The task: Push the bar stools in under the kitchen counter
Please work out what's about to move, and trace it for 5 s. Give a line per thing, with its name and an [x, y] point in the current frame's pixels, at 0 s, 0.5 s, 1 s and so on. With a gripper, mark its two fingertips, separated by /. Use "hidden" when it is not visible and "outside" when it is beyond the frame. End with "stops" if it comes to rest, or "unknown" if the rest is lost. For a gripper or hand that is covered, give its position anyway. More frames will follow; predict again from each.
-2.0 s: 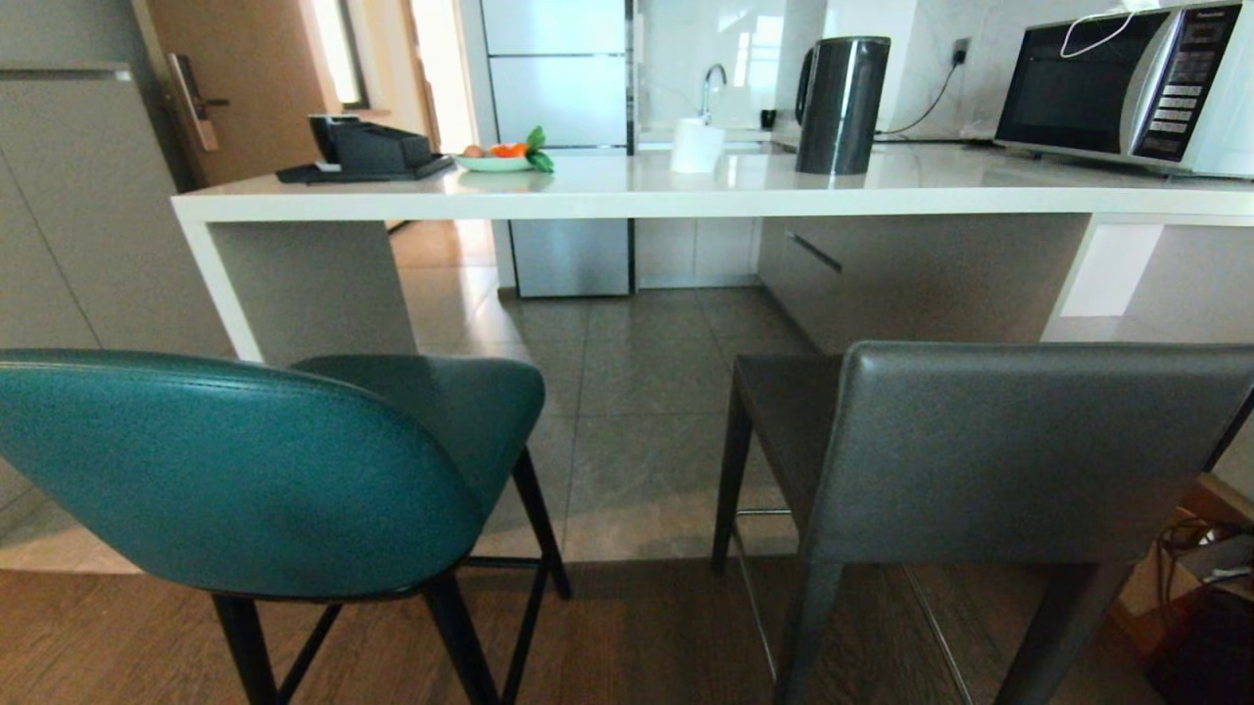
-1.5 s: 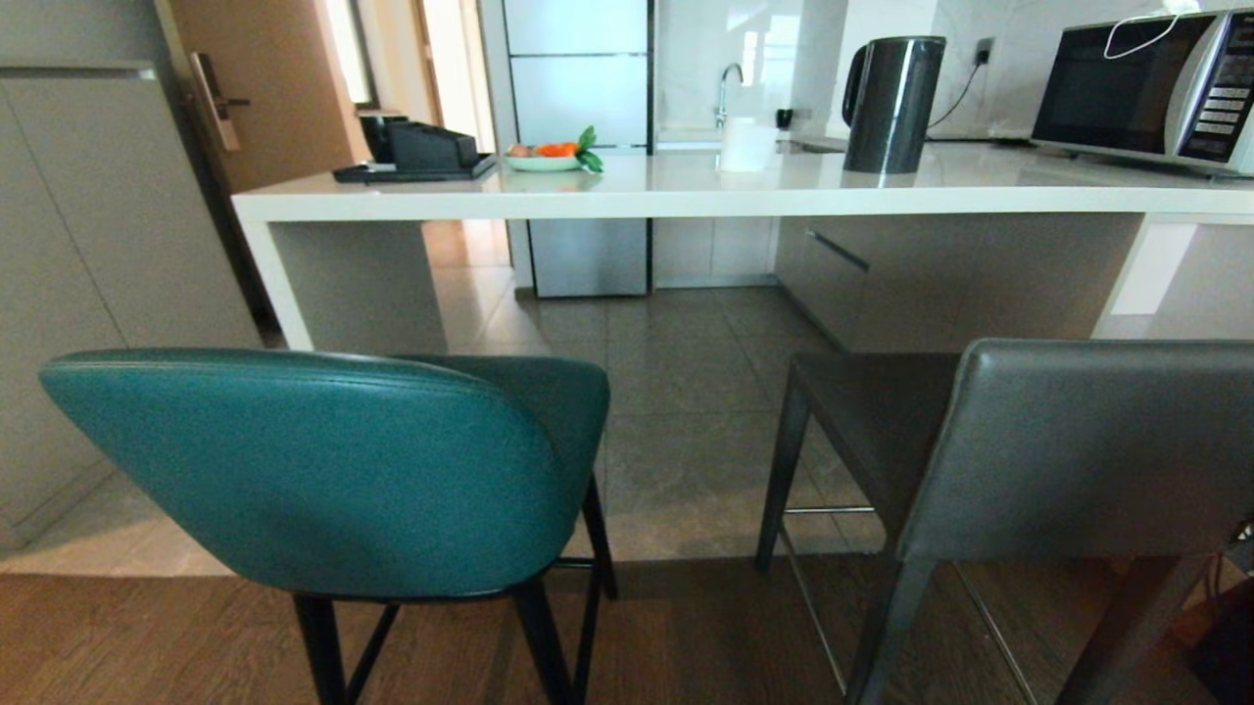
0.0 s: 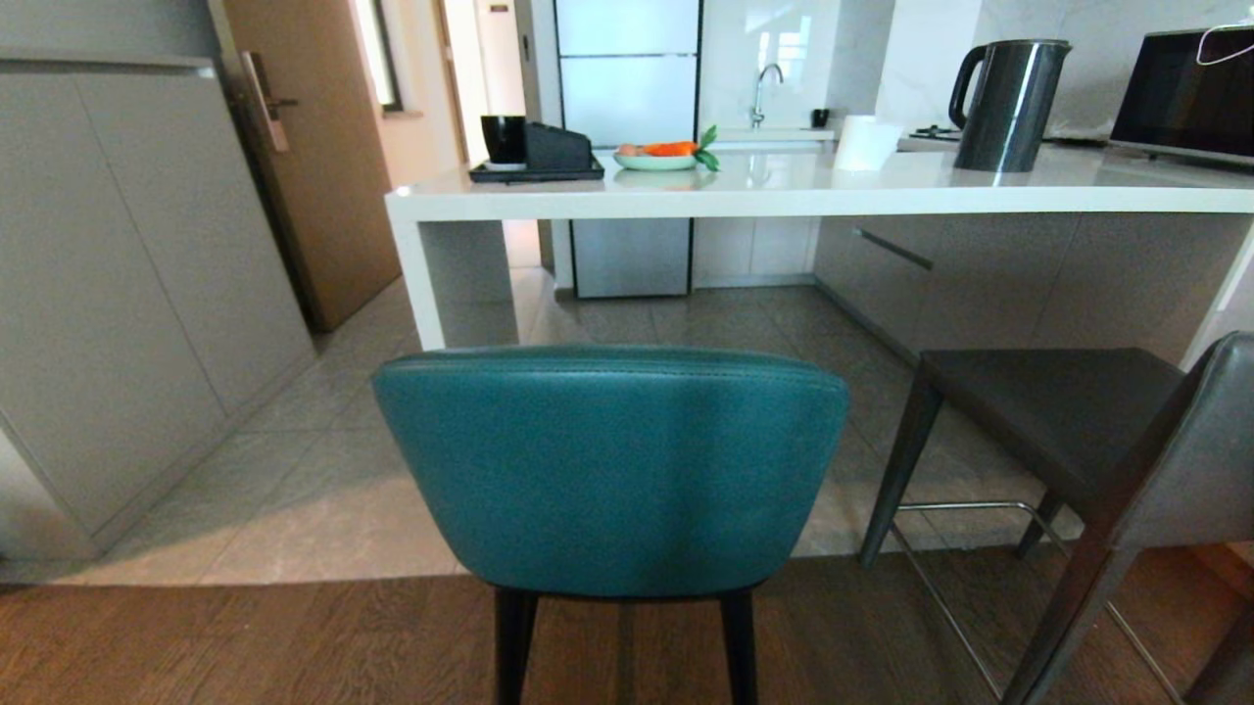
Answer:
robot's left gripper: outside outside outside outside outside [38, 700]/[42, 701] [263, 457]/[267, 457] [367, 400]/[370, 400] [396, 396]/[399, 396] [407, 407]/[410, 407] [422, 420]/[424, 420]
robot's right gripper: outside outside outside outside outside outside [1176, 440]/[1180, 440] [1014, 387]/[1018, 387] [931, 371]/[934, 370] [859, 369]/[862, 369] [823, 376]/[826, 375]

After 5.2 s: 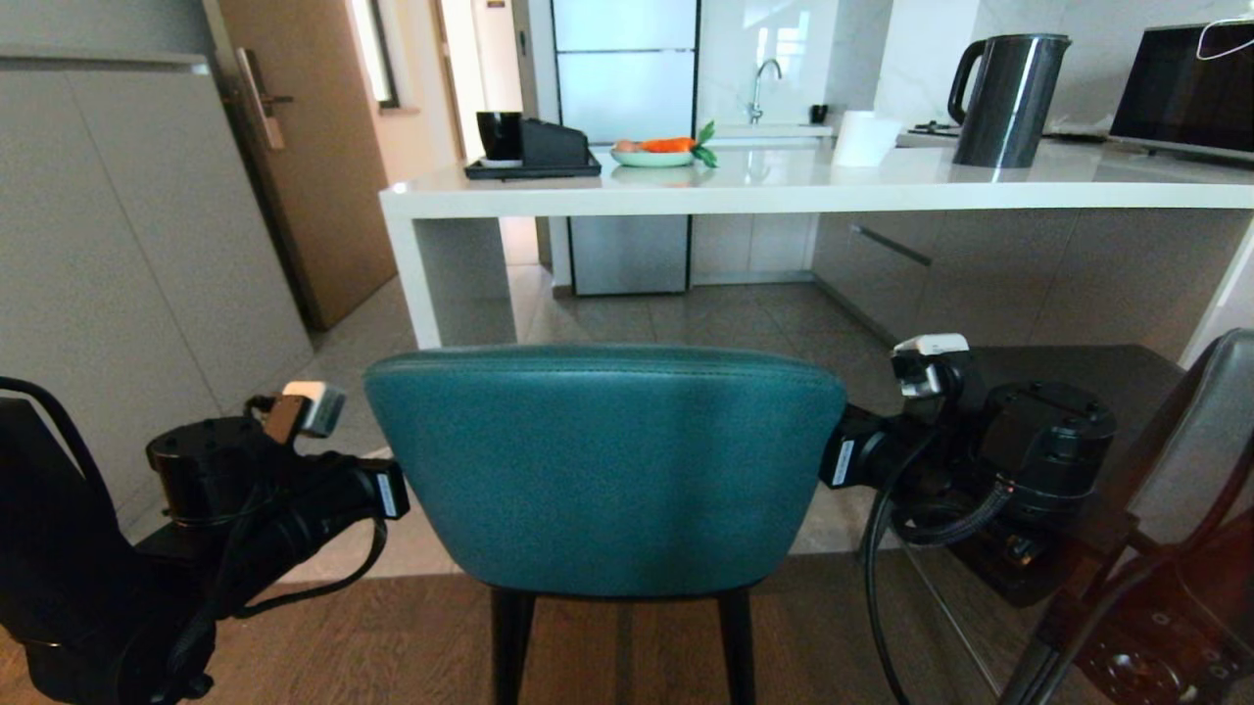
teal bar stool: [611, 490] [609, 485] [609, 482] [610, 480] [611, 476] [604, 473] [593, 469] [600, 465] [607, 460] stops
dark gray bar stool: [1097, 486] [1097, 486] [1097, 486] [1103, 499] [1110, 514] [1111, 514] [1111, 513] [1111, 513] [1111, 513] [1122, 536] [1136, 561]
robot's left gripper: [427, 431]/[429, 431] [443, 432]/[445, 432] [442, 422]/[445, 422] [444, 438]/[447, 438] [446, 441]/[448, 442] [442, 443]/[444, 444] [440, 443]/[442, 444] [456, 401]/[458, 401] stops
robot's right gripper: [818, 378]/[821, 377] [814, 380]/[817, 379] [813, 377]/[816, 377] [813, 377]/[815, 376] [812, 379]/[815, 378] [805, 366]/[808, 366] [793, 346]/[796, 345] [798, 366]/[801, 366] stops

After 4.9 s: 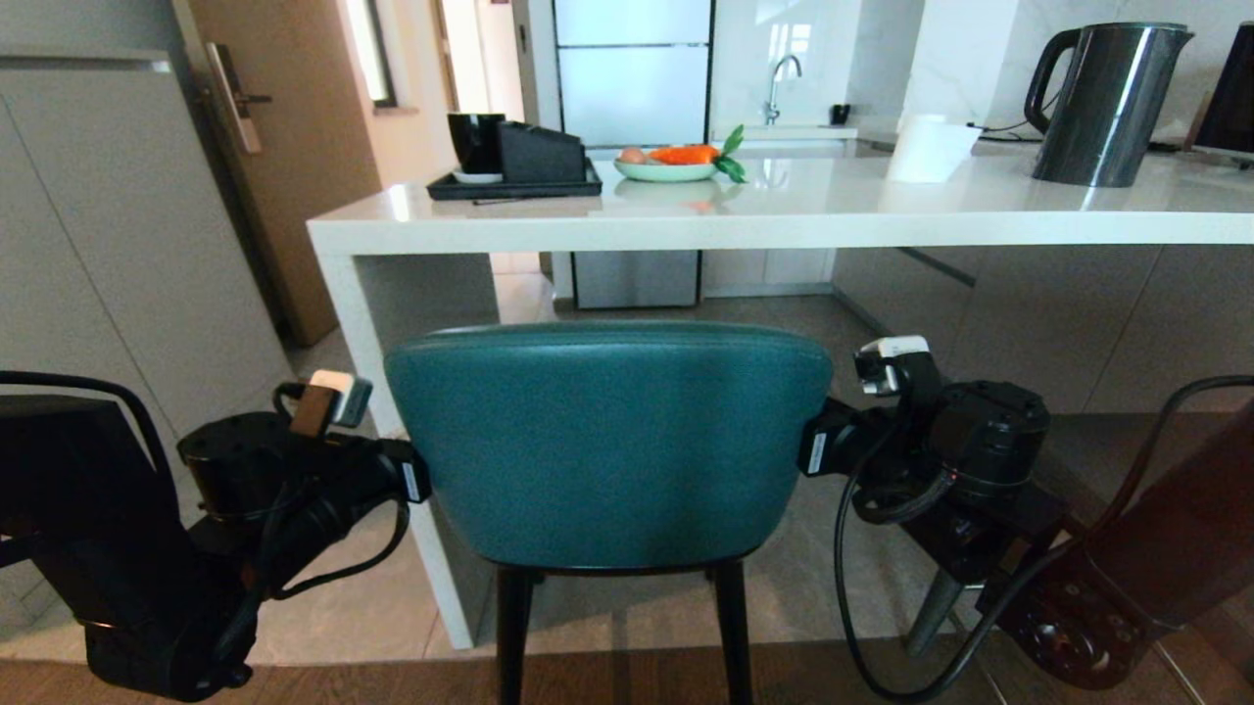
dark gray bar stool: [1132, 556] [1154, 589] [1171, 613] [1178, 621] [1175, 618] [1171, 614] stops
robot's left gripper: [453, 407]/[456, 408] [453, 404]/[455, 404] [452, 403]/[455, 403] [447, 407]/[449, 407] [413, 462]/[415, 463] [334, 453]/[337, 454] [203, 471]/[206, 472] [10, 613]/[14, 615] outside outside outside
robot's right gripper: [800, 369]/[803, 369] [800, 366]/[803, 365] [800, 366]/[803, 365] [804, 362]/[806, 362] [843, 379]/[846, 378] [976, 401]/[980, 400] [1223, 384]/[1228, 384] outside outside outside outside

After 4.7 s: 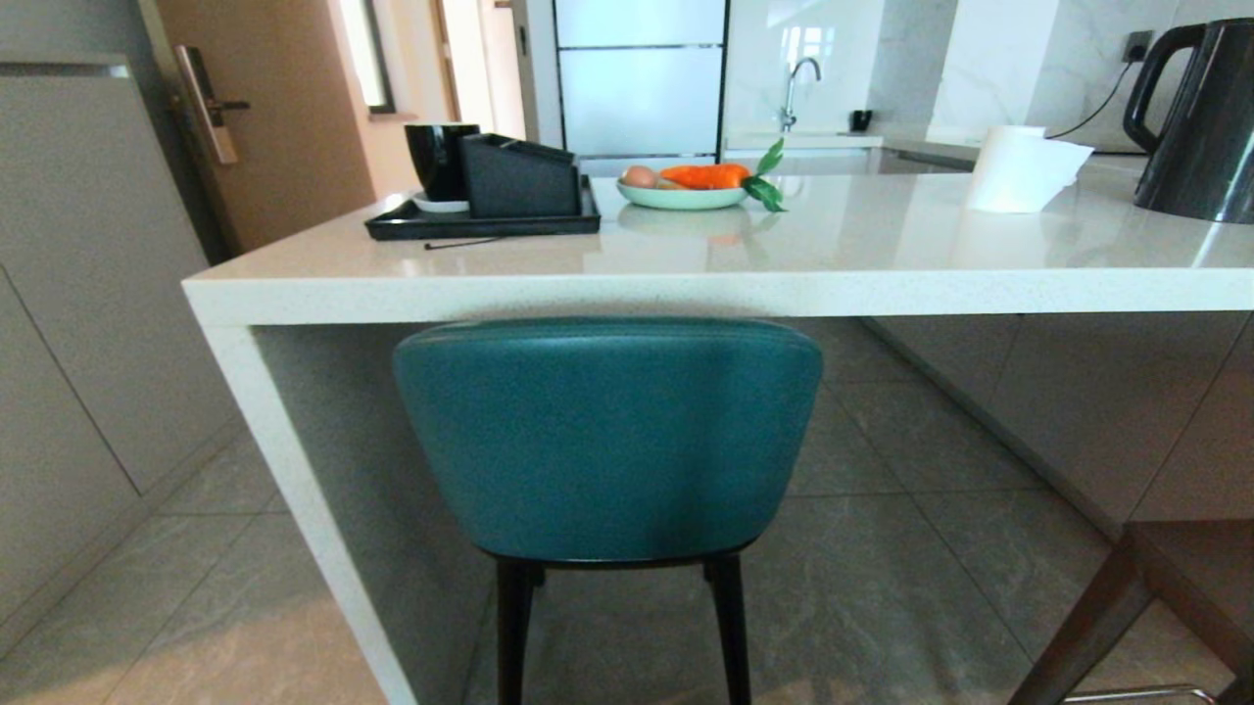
teal bar stool: [611, 462] [611, 462] [611, 462] [612, 433] [613, 405] [613, 377] [611, 366] [590, 366] [534, 366] [478, 366] [422, 366]
dark gray bar stool: [1166, 609] [1166, 609] [1166, 609] [1150, 580] [1135, 552] [1120, 524] [1109, 513] [1095, 514] [1066, 520] [1036, 526] [1002, 531]

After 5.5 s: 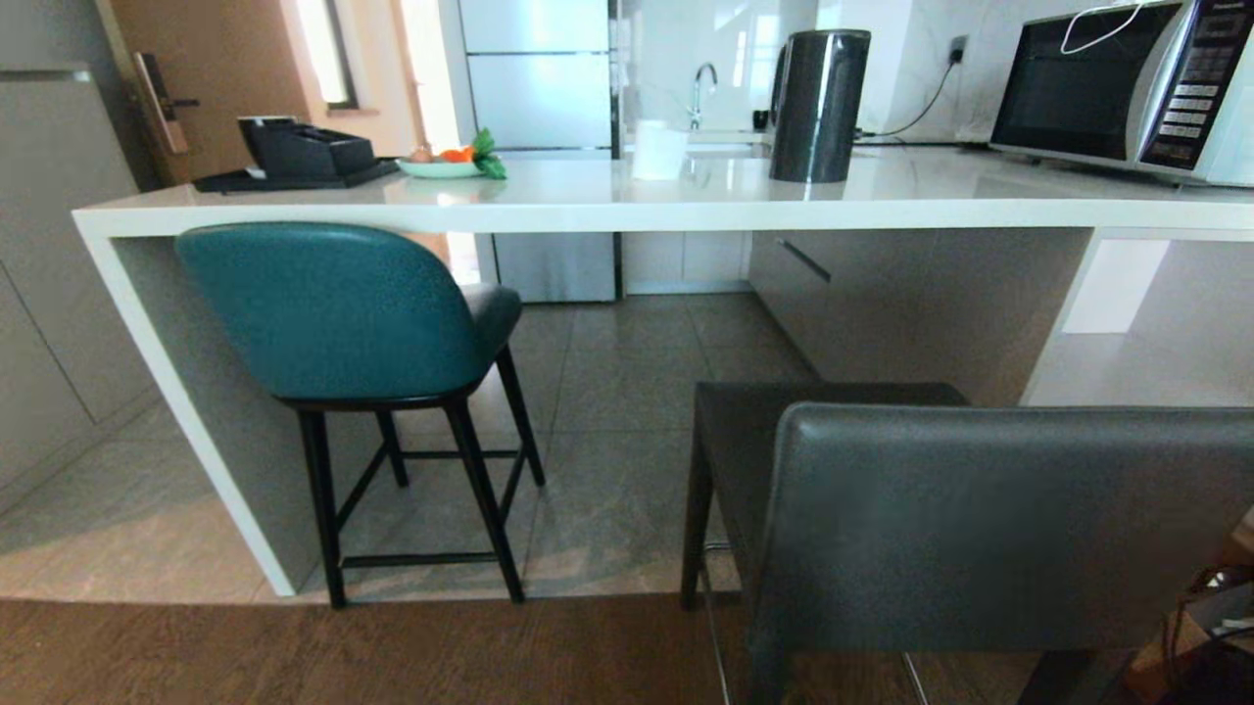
teal bar stool: [364, 366] [315, 366] [268, 367] [240, 368] stops
dark gray bar stool: [952, 535] [872, 538] [767, 539] [698, 540] stops
robot's left gripper: outside outside outside outside outside outside outside [124, 511]/[128, 511] [353, 426]/[356, 426] [433, 474]/[436, 474] [477, 456]/[480, 457]
robot's right gripper: outside outside outside outside outside outside outside outside [1104, 374]/[1108, 374] [1016, 442]/[1019, 442] [939, 444]/[941, 444]

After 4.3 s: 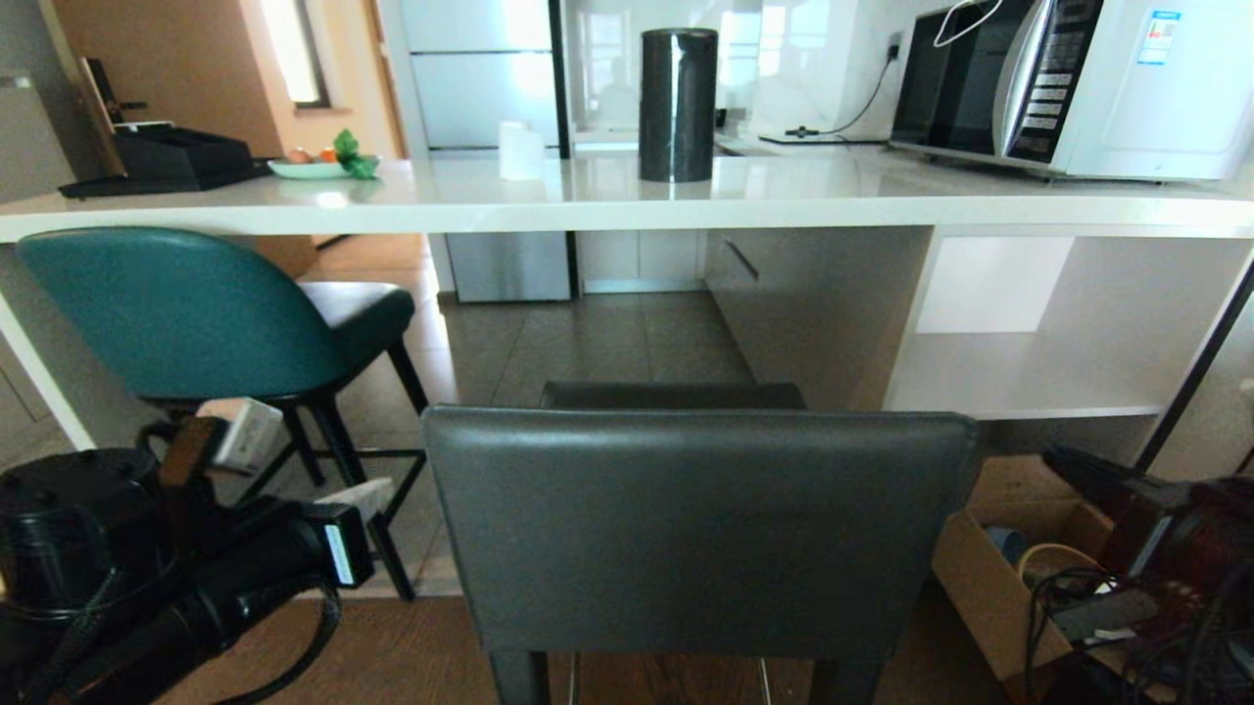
dark gray bar stool: [692, 539] [692, 539] [692, 539] [678, 519] [677, 497] [674, 483] [667, 475] [693, 478] [706, 473] stops
robot's left gripper: [406, 465]/[409, 465] [463, 455]/[466, 456] [490, 462]/[492, 463] [515, 456]/[518, 457] [541, 455]/[544, 455] [521, 426]/[523, 426] [509, 409]/[511, 409] [557, 428]/[560, 428] [578, 413]/[580, 413] [600, 393]/[603, 394] [585, 418]/[588, 419]
robot's right gripper: [1052, 419]/[1055, 419] [978, 437]/[981, 436] [898, 444]/[900, 443] [842, 409]/[844, 409] [807, 375]/[810, 375] [810, 390]/[813, 389] [813, 406]/[815, 405] [827, 412]/[829, 411] [838, 425]/[840, 425] stops

